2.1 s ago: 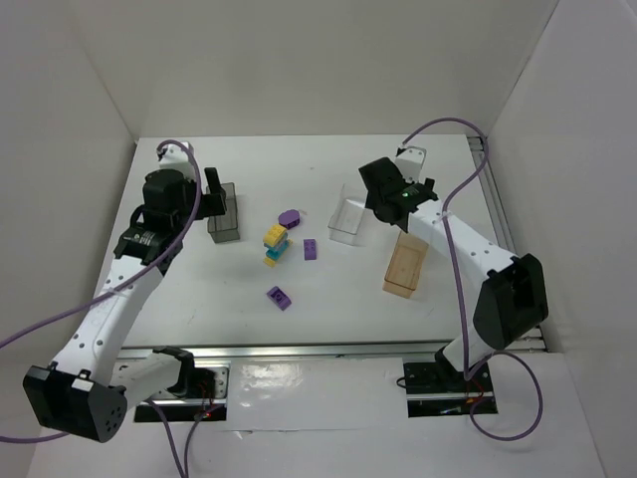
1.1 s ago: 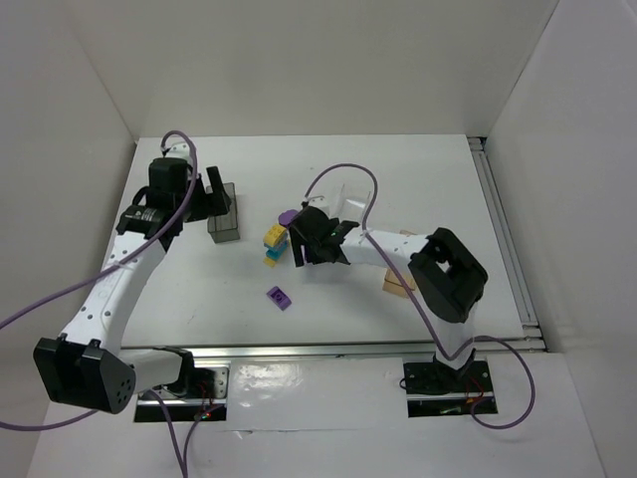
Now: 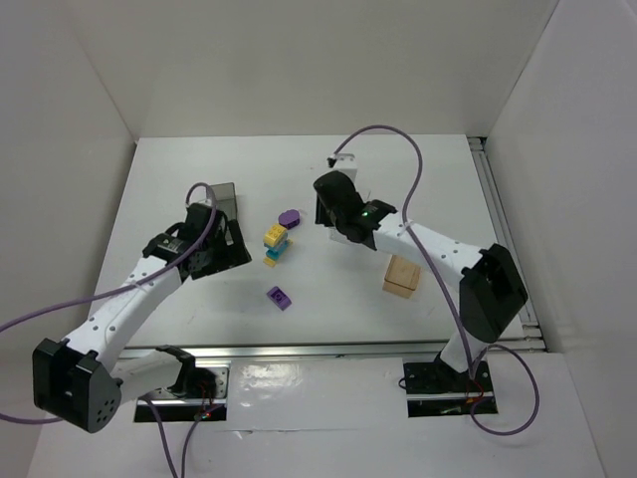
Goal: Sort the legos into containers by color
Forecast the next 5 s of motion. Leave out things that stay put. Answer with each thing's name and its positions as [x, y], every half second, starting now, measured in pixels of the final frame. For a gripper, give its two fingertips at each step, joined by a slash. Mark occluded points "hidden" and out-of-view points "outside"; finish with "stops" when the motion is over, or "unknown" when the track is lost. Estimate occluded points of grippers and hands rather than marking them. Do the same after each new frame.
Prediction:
purple sloped brick: [279, 298] [279, 298] [279, 298] [279, 298] [279, 298] [279, 298] [279, 298] [270, 303] [250, 316] stops
yellow rounded brick: [275, 235] [275, 235] [275, 235] [276, 236] [279, 231] [279, 217] [278, 209] [274, 207] [261, 201] [224, 203] [223, 211]
teal oval printed brick: [276, 243] [276, 243] [276, 243] [277, 244] [282, 238] [287, 224] [290, 217] [288, 238] [282, 291] stops
teal rectangular brick: [277, 251] [277, 251] [277, 251] [278, 251] [284, 246] [297, 233] [305, 226] [300, 242] [285, 275] stops
long yellow plate: [278, 253] [278, 253] [278, 253] [279, 253] [285, 249] [300, 236] [311, 230] [304, 243] [286, 269] stops
robot's left gripper: [214, 269]/[246, 258] [227, 282]/[258, 271] [250, 243]/[281, 245] [266, 233]/[288, 240] [274, 234]/[283, 237] [269, 202]/[275, 202] [280, 206]/[281, 205] [281, 212]/[281, 211] [260, 204]/[265, 201] [218, 203]/[227, 199] [217, 218]/[244, 212]
robot's right gripper: [321, 210]/[334, 210] [341, 208]/[365, 210] [328, 229]/[356, 228] [341, 240]/[369, 240] [341, 242]/[369, 242] [335, 229]/[358, 230] [315, 228]/[330, 231] [297, 223]/[307, 225] [306, 225]/[327, 227] [328, 242]/[354, 243] [328, 247]/[356, 247]

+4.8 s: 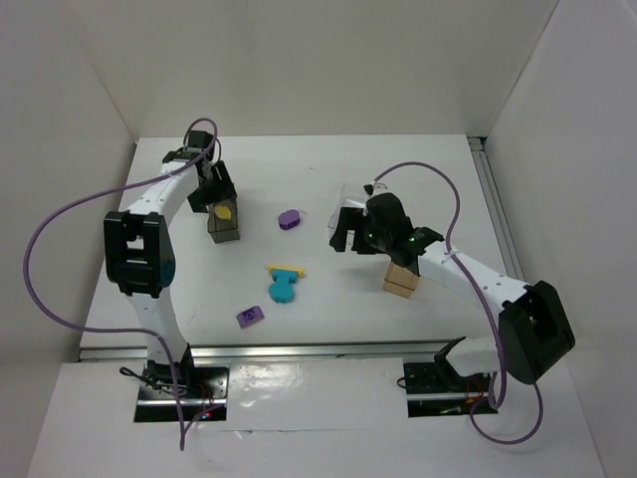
purple sloped brick: [250, 317] [250, 317] hidden hidden hidden hidden [348, 228] [347, 231] hidden hidden [346, 232]
robot's left gripper: [208, 210]/[232, 201] [216, 252]/[243, 246] [167, 234]/[193, 219] [167, 234]/[193, 218] [164, 233]/[189, 217] [178, 230]/[203, 217] [191, 231]/[218, 220] stops
robot's right gripper: [331, 242]/[359, 243] [305, 276]/[331, 265] [262, 326]/[275, 296] [248, 318]/[258, 293] [249, 308]/[254, 296] [322, 214]/[334, 212] [340, 203]/[368, 203] [284, 213]/[314, 203] [278, 232]/[306, 223] [283, 224]/[304, 218] [297, 208]/[320, 202]

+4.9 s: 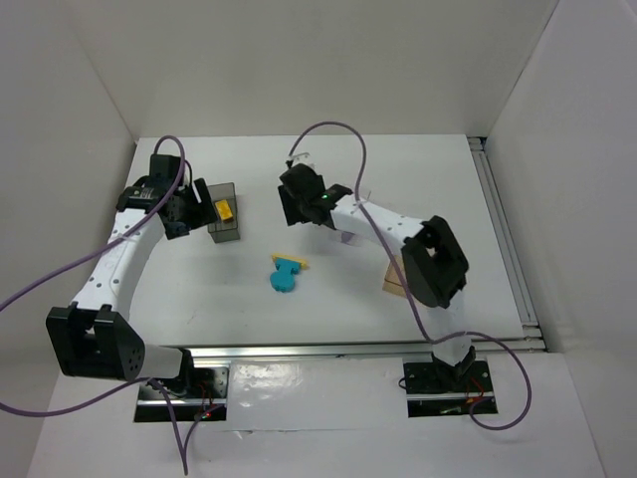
teal oval printed brick: [282, 281] [282, 281] [282, 281] [282, 281] [282, 281] [285, 283] [302, 282] [315, 278] [315, 276] [314, 277] [298, 243]
teal rectangular brick: [288, 266] [288, 266] [288, 266] [288, 266] [288, 266] [291, 268] [298, 276] [301, 282] [301, 282] [301, 282] [290, 251]
long yellow plate: [290, 261] [290, 261] [290, 261] [290, 261] [290, 261] [293, 262] [295, 275] [294, 286] [294, 286] [294, 286] [285, 257]
robot's left gripper: [188, 231]/[215, 220] [189, 231]/[216, 220] [188, 231]/[216, 220] [216, 235]/[242, 229] [264, 273]/[291, 275] [262, 273]/[286, 269] [305, 294]/[325, 288] [278, 253]/[300, 243] [252, 274]/[274, 261] [251, 273]/[274, 263] [253, 268]/[275, 259]
robot's right gripper: [294, 215]/[316, 209] [332, 203]/[358, 203] [306, 215]/[335, 208] [291, 271]/[321, 266] [327, 233]/[359, 237] [337, 243]/[368, 247] [347, 237]/[378, 243] [335, 269]/[365, 270] [310, 270]/[336, 263] [315, 282]/[331, 268] [310, 294]/[315, 289]

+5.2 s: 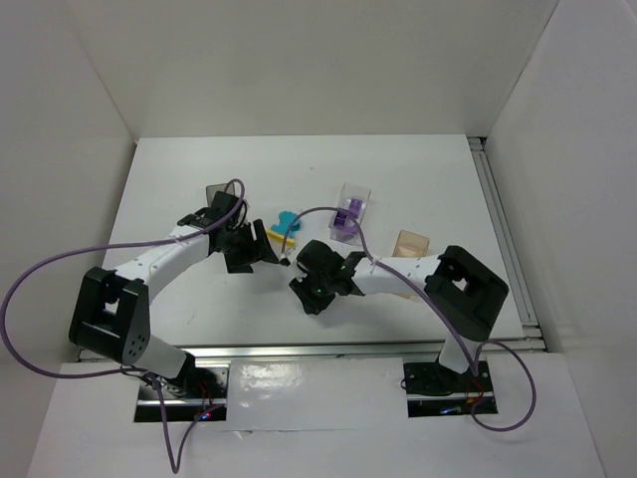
teal oval printed brick: [289, 220] [271, 229] [269, 225] [269, 226] [269, 223] [274, 225] [286, 230] [290, 232] [294, 234] [302, 238] [312, 242]
teal rectangular brick: [283, 232] [284, 222] hidden [283, 225] hidden hidden [299, 227] [304, 228] [308, 229] hidden hidden
long yellow plate: [280, 238] [289, 220] [290, 225] [289, 225] hidden hidden hidden hidden hidden hidden hidden
robot's left gripper: [253, 270]/[275, 261] [250, 262]/[273, 252] [241, 258]/[263, 246] [234, 260]/[256, 247] [231, 259]/[253, 246] [234, 257]/[256, 244] [258, 253]/[277, 239] [282, 245]/[293, 236] [289, 243]/[293, 239] [291, 239]/[295, 236] [327, 239]/[331, 237]
robot's right gripper: [307, 310]/[312, 304] [301, 269]/[317, 261] [286, 238]/[309, 230] [279, 236]/[305, 231] [281, 233]/[302, 230] [288, 234]/[299, 233] [304, 239]/[316, 237] [305, 242]/[317, 240] [309, 243]/[321, 241] [336, 244]/[348, 242] [393, 225]/[406, 227]

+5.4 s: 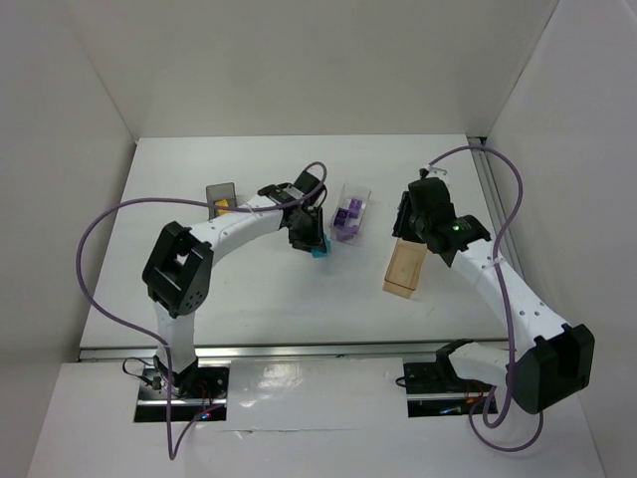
teal oval printed brick: [320, 246] [312, 259] stops
teal rectangular brick: hidden [377, 225] [351, 229] [334, 238] [332, 236] [324, 234] [314, 235] [312, 244] [312, 245] [308, 242] [294, 227]
long yellow plate: hidden hidden [356, 227] [339, 233] [337, 232] [330, 231] [320, 234] [319, 244] [318, 245] [322, 243] [337, 236]
robot's left gripper: [312, 250]/[320, 250] [291, 263]/[322, 267] [297, 232]/[318, 230] [322, 242]/[335, 238] [327, 244]/[335, 240] [325, 241]/[328, 239] [312, 241]/[314, 239] [311, 247]/[312, 247] [310, 245]/[311, 245] [309, 243]/[310, 244] [292, 231]/[295, 230]
robot's right gripper: [397, 227]/[410, 229] [378, 241]/[391, 242] [350, 247]/[361, 245] [333, 254]/[344, 251] [330, 252]/[341, 249] [327, 252]/[347, 246] [333, 232]/[351, 227] [312, 227]/[322, 224] [308, 227]/[311, 226] [314, 224]/[316, 225] [331, 217]/[337, 219]

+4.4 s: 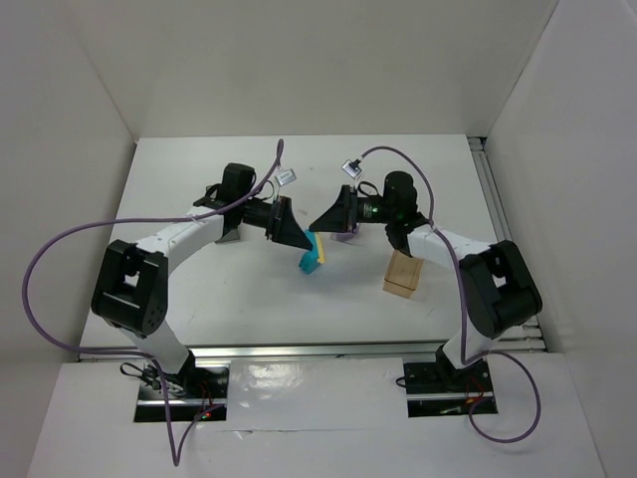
teal rectangular brick: [312, 245] [298, 230] [319, 230] [392, 258] [399, 270] [401, 275] [401, 275] hidden hidden [401, 275] [401, 275]
long yellow plate: [318, 245] [333, 238] [371, 224] [437, 225] [442, 226] [401, 218] [295, 201] [237, 200] [223, 212] [221, 220] [221, 221]
robot's left gripper: [310, 245]/[310, 246] [298, 234]/[299, 234] [316, 234]/[320, 233] [388, 263]/[392, 262] [400, 255]/[416, 254] [330, 228]/[351, 226] [184, 213]/[208, 197] [155, 234]/[178, 212] [158, 234]/[181, 212] [162, 233]/[184, 214] [247, 247]/[274, 246]
robot's right gripper: [311, 226]/[312, 226] [327, 214]/[332, 216] [372, 206]/[382, 210] [451, 203]/[462, 212] [460, 205]/[470, 215] [412, 191]/[423, 197] [276, 186]/[286, 185] [223, 189]/[231, 187] [211, 194]/[221, 191] [214, 189]/[237, 184] [331, 230]/[360, 231]

